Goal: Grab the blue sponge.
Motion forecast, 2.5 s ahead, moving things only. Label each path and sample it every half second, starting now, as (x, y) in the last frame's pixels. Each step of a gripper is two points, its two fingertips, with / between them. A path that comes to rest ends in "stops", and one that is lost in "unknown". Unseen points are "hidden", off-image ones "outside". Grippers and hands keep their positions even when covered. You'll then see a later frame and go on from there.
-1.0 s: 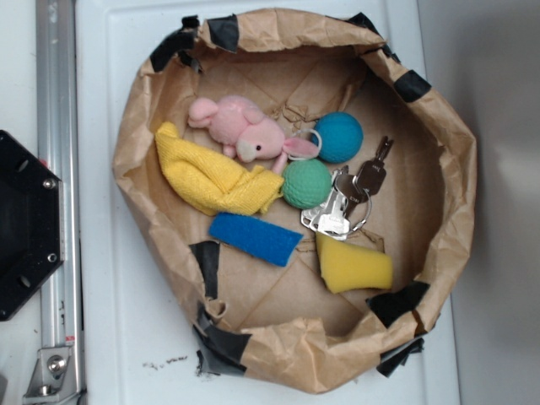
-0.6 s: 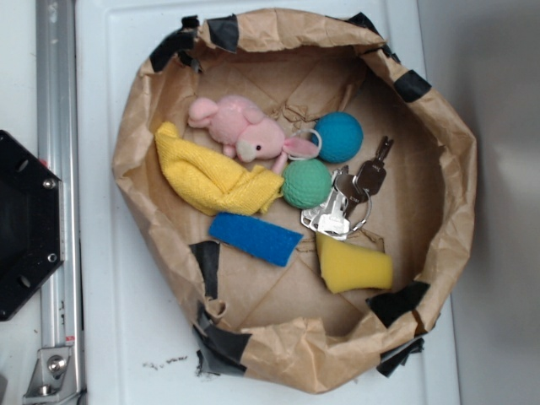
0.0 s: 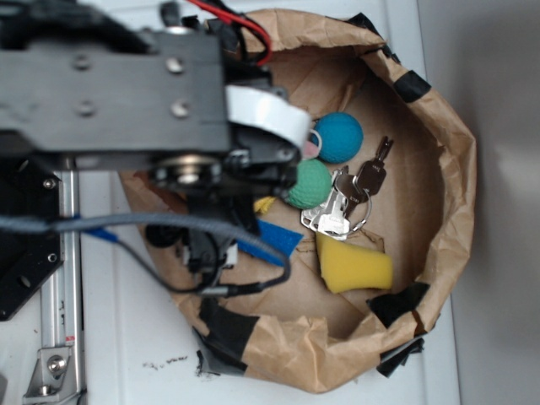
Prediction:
blue sponge: (256, 239) (256, 239) hidden (256, 223) hidden hidden
green ball: (306, 183) (306, 183) (303, 181) (295, 176) (289, 173) (293, 157)
pink plush bunny: (247, 131) hidden (248, 130) (250, 129) (251, 127) (255, 120)
yellow cloth: (213, 176) (213, 176) (213, 174) (211, 168) (209, 165) hidden
black robot gripper: (226, 97)/(221, 221) (261, 147)/(251, 249) (269, 192)/(244, 287) (258, 181)/(234, 269) (249, 175)/(233, 255) (258, 167)/(247, 241)

